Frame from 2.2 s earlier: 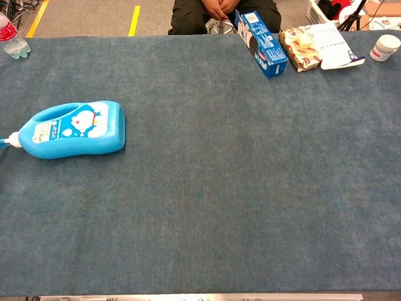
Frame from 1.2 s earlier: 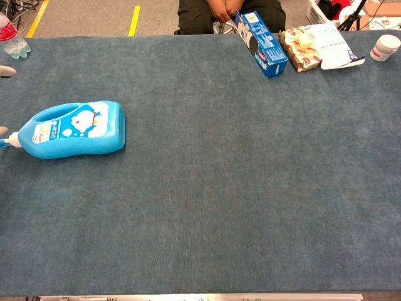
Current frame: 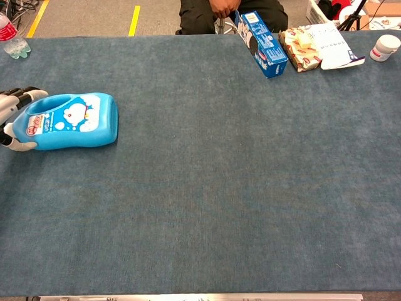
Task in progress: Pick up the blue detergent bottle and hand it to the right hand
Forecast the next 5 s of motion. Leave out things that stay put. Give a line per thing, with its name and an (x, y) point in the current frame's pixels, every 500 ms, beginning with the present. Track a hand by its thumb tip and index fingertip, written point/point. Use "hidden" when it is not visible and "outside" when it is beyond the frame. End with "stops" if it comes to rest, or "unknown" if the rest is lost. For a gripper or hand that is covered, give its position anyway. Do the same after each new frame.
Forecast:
blue detergent bottle: (65, 122) (60, 117) (60, 117) (63, 117) (70, 116) (77, 111) (80, 107) (80, 100) (82, 87) (93, 82) (114, 92)
left robot hand: (36, 145)/(48, 94) (11, 133)/(18, 83) (3, 135)/(7, 96) (12, 134)/(15, 111) (21, 131)/(24, 108) (23, 116)/(27, 95) (20, 95)/(27, 77) (20, 80)/(28, 64) (23, 68)/(32, 51) (32, 63)/(42, 44) (52, 72)/(64, 52)
right robot hand: outside outside outside outside outside outside outside (375, 108)/(361, 38) (358, 103)/(342, 34) (319, 97)/(297, 28) (246, 90)/(219, 27)

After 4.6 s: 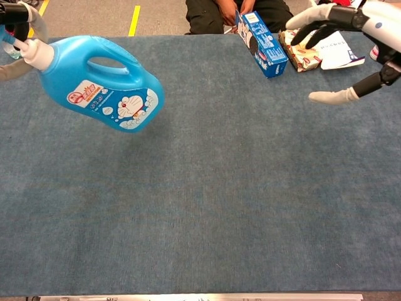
blue detergent bottle: (96, 82) (118, 94) (125, 96) (128, 95) (130, 94) (134, 94) (149, 93) (162, 95) (173, 91) (190, 77) (206, 65)
left robot hand: (34, 63)/(44, 43) (56, 74)/(69, 54) (64, 75)/(77, 56) (67, 73)/(81, 53) (69, 72)/(82, 52) (72, 72)/(85, 51) (73, 66)/(84, 52) (67, 73)/(75, 21) (50, 69)/(45, 0) (26, 59)/(7, 0) outside
right robot hand: (310, 97)/(287, 26) (231, 88)/(202, 28) (192, 78)/(165, 30) (161, 76)/(136, 37) (152, 80)/(129, 46) (138, 73)/(124, 48) (141, 65)/(130, 45) (148, 61)/(138, 42) (159, 57)/(149, 36) (183, 40)/(173, 18) (206, 26)/(199, 3)

